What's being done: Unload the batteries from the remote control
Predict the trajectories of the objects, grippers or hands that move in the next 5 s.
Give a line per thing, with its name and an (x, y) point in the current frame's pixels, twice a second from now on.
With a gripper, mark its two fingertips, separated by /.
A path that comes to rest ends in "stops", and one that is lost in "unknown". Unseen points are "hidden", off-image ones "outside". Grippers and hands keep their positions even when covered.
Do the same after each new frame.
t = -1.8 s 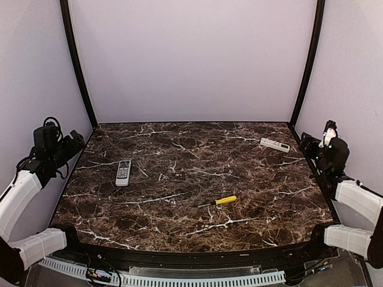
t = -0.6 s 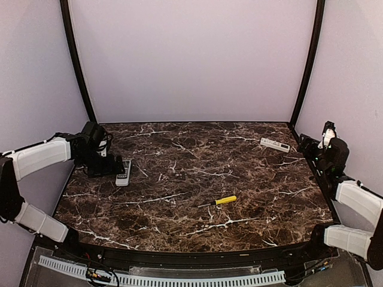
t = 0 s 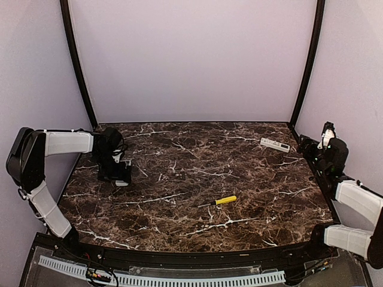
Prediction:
white remote control: (123, 173) (123, 173) (123, 173) (123, 173) (123, 173) (124, 173) (124, 173) (136, 150) (162, 135) (176, 131) (178, 130)
robot's left gripper: (111, 181)/(131, 182) (113, 178)/(129, 180) (114, 178)/(129, 179) (115, 180)/(130, 181) (114, 180)/(129, 181) (117, 180)/(129, 181) (117, 180)/(130, 181) (128, 161)/(138, 160) (160, 144)/(164, 143) (176, 148)/(176, 149) (177, 147)/(176, 148)
robot's right gripper: (301, 136)/(320, 143) (302, 135)/(321, 143) (302, 135)/(321, 143) (302, 135)/(321, 142) (302, 135)/(321, 142) (302, 135)/(321, 142) (302, 135)/(321, 142) (295, 118)/(312, 120) (247, 130)/(251, 124) (195, 137)/(195, 133) (176, 138)/(178, 136)

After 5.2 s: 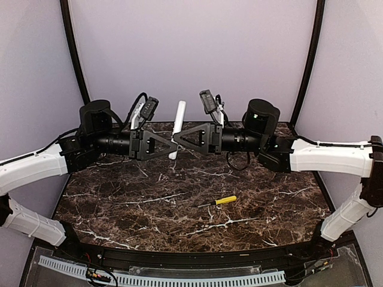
white remote control: (177, 130) (177, 128) (178, 126) (189, 124) (190, 140) (185, 161) (181, 176) (186, 184) stops
small white battery cover: (175, 153) (174, 152) (176, 150) (187, 146) (190, 158) (187, 176) (185, 189) (189, 195) stops
robot's left gripper: (177, 147)/(176, 148) (177, 146)/(176, 146) (177, 145)/(175, 146) (170, 146)/(175, 148) (113, 127)/(129, 122) (103, 138)/(123, 137) (102, 137)/(122, 137) (101, 137)/(121, 137) (101, 137)/(121, 137) (103, 137)/(122, 137) (125, 139)/(142, 138)
robot's right gripper: (174, 139)/(176, 137) (174, 133)/(176, 133) (174, 133)/(175, 132) (184, 128)/(189, 127) (184, 145)/(195, 145) (179, 165)/(191, 164) (176, 179)/(188, 177) (180, 186)/(192, 183) (181, 187)/(194, 184) (181, 189)/(197, 184) (181, 183)/(199, 179)

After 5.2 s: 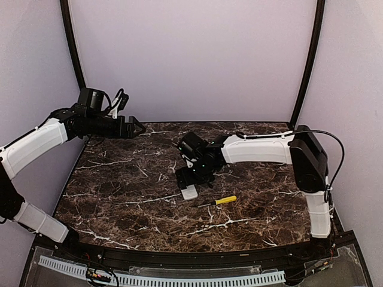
white remote control: (187, 185) (186, 185) (186, 185) (183, 168) (177, 167) (175, 165) (174, 165) (172, 164) (169, 157) (163, 141) (162, 137)
small white battery cover: (190, 196) (190, 196) (191, 196) (192, 180) (187, 179) (186, 178) (186, 178) (184, 176) (181, 168) (177, 151) (177, 146)
robot's left gripper: (129, 131)/(145, 130) (128, 133)/(145, 132) (129, 136)/(146, 134) (145, 150)/(157, 144) (161, 157)/(167, 149) (165, 159)/(168, 154) (166, 159)/(168, 155) (167, 158)/(168, 156) (160, 152)/(161, 150) (152, 136)/(152, 134) (150, 132)/(150, 130)
robot's right gripper: (180, 186)/(199, 181) (179, 188)/(195, 182) (181, 190)/(192, 185) (178, 173)/(188, 167) (173, 175)/(183, 166) (174, 171)/(183, 162) (173, 173)/(182, 163) (171, 175)/(183, 162) (170, 162)/(192, 149) (172, 141)/(190, 144) (173, 145)/(184, 148)

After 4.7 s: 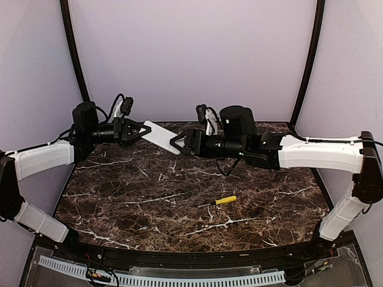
white remote control: (163, 138) (162, 137) (161, 136) (159, 135) (157, 134) (154, 135) (149, 136) stops
small white battery cover: (177, 146) (177, 146) (177, 146) (177, 145) (179, 144) (195, 145) (218, 148) hidden (278, 197) (277, 198) (275, 199)
robot's left gripper: (150, 132)/(150, 130) (150, 132)/(150, 130) (149, 131)/(149, 129) (147, 130)/(147, 128) (146, 129)/(145, 127) (142, 130)/(142, 129) (138, 131)/(139, 129) stops
robot's right gripper: (171, 142)/(186, 145) (174, 145)/(182, 147) (175, 144)/(180, 146) (176, 145)/(180, 146) (178, 143)/(179, 144) (184, 147)/(185, 147) (216, 147)/(217, 148) (264, 178)/(265, 178) (278, 191)/(278, 191) (277, 197)/(278, 197) (270, 197)/(278, 197)

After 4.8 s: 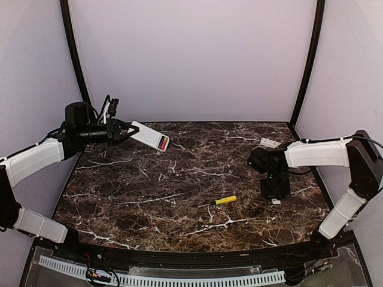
white remote control: (148, 136) (154, 138) (164, 152) (180, 186) (188, 208) (186, 210) (183, 211) stops
robot's left gripper: (137, 131)/(138, 130) (137, 131)/(138, 130) (155, 141)/(156, 140) (177, 178)/(178, 177) (183, 201)/(185, 201) (179, 199)/(184, 199) (171, 196)/(182, 198) (150, 152)/(162, 149) (124, 133)/(137, 129) (125, 135)/(138, 131) (127, 137)/(140, 133)
robot's right gripper: (272, 198)/(278, 197) (263, 191)/(271, 191) (241, 175)/(252, 175) (238, 179)/(248, 179) (241, 183)/(251, 182) (241, 181)/(250, 181) (239, 182)/(250, 182) (233, 188)/(247, 187) (224, 190)/(237, 186) (221, 196)/(233, 192) (219, 203)/(230, 199)

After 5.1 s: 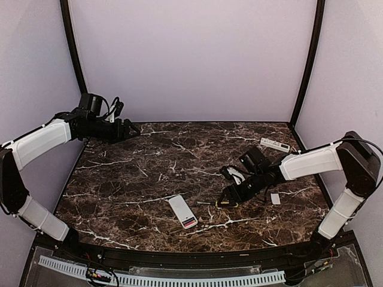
yellow-handled screwdriver: (220, 204) (220, 206) (220, 209) (218, 208) (218, 207) (211, 198) (203, 188) (197, 182) (195, 183) (195, 185) (195, 186)
robot's left gripper: (127, 138)/(140, 133) (128, 138)/(140, 134) (128, 138)/(140, 134) (128, 138)/(140, 134) (128, 139)/(140, 134) (143, 138)/(152, 136) (170, 158)/(175, 158) (174, 162)/(177, 161) (178, 166)/(180, 165) (180, 169)/(181, 168) (181, 168)/(181, 168)
robot's right gripper: (219, 205)/(229, 201) (219, 211)/(229, 206) (220, 212)/(227, 207) (216, 210)/(221, 207) (216, 208)/(219, 206) (213, 189)/(216, 188) (200, 182)/(202, 180) (194, 184)/(197, 182) (193, 183)/(195, 181) (192, 185)/(194, 183) (191, 187)/(195, 184)

